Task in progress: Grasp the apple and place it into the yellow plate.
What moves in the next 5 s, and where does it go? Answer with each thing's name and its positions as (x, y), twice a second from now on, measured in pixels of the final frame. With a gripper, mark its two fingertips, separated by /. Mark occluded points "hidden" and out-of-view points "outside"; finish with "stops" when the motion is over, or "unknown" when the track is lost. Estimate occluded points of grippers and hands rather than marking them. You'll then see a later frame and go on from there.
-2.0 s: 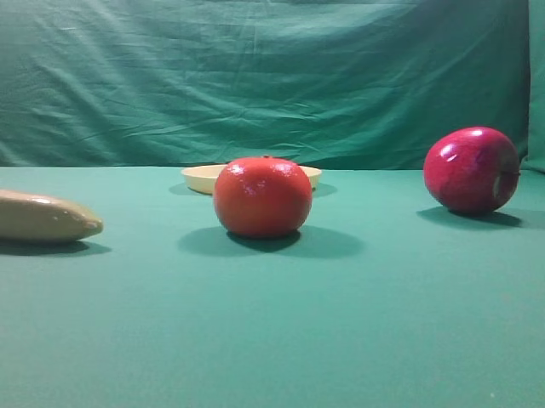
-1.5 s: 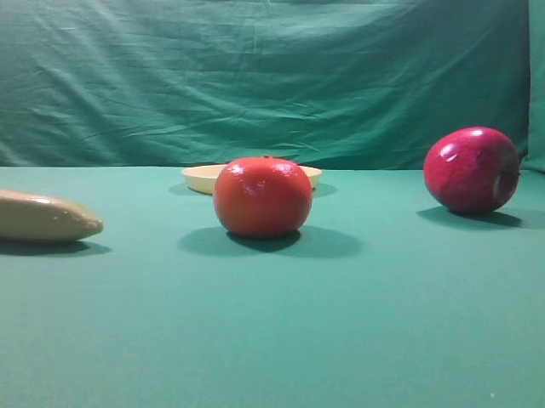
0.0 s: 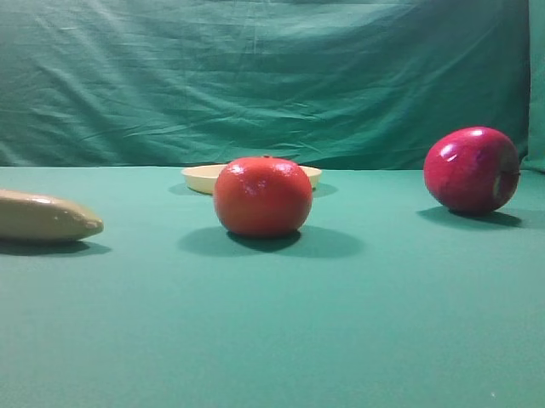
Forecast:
red apple: (472, 171) (472, 171) (472, 171) (472, 171) (472, 171) (462, 171) (426, 112) (328, 68) (288, 103) (280, 125) (274, 152)
black robot gripper: outside outside outside outside (427, 145)/(501, 141) (437, 216)/(501, 206) (404, 151)/(456, 148) (305, 100)/(352, 100) (265, 132)/(311, 133) (256, 147)/(305, 149) (257, 137)/(311, 140)

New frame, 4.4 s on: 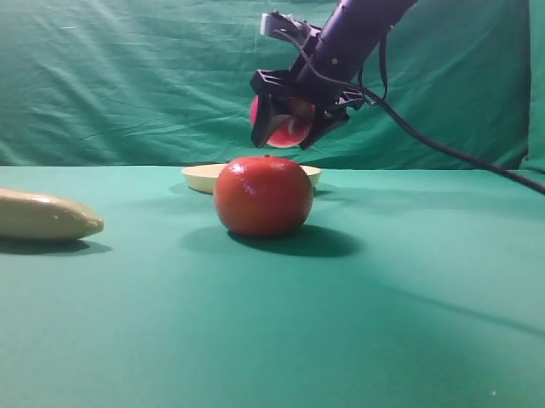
red apple: (282, 118) (270, 151) (292, 151) (285, 152) (281, 152) (278, 152) (285, 152) (283, 152) stops
black robot gripper: (258, 146)/(304, 148) (250, 152)/(310, 155) (292, 59)/(314, 59) (324, 3)/(332, 3) outside outside outside outside outside outside outside

